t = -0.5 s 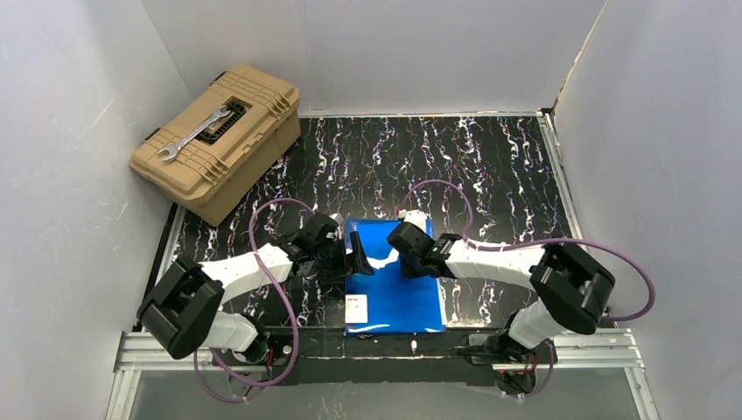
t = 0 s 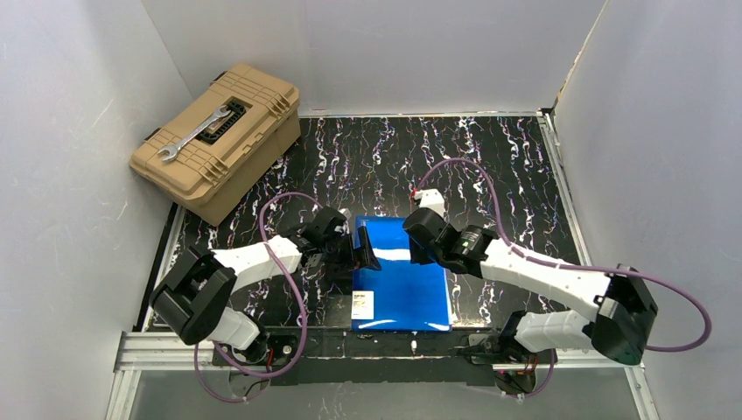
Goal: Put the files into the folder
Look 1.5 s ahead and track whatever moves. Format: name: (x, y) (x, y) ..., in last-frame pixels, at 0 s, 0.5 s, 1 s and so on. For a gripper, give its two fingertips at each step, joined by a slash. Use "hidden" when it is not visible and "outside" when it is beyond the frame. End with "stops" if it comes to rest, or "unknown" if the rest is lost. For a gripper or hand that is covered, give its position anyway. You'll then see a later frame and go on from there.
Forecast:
robot's left gripper: (354, 275)/(379, 267) (331, 247)/(363, 243) (288, 238)/(324, 241) (283, 249)/(317, 259)
robot's right gripper: (411, 251)/(422, 249) (415, 239)/(449, 234) (426, 231)/(461, 227) (436, 229)/(471, 225)

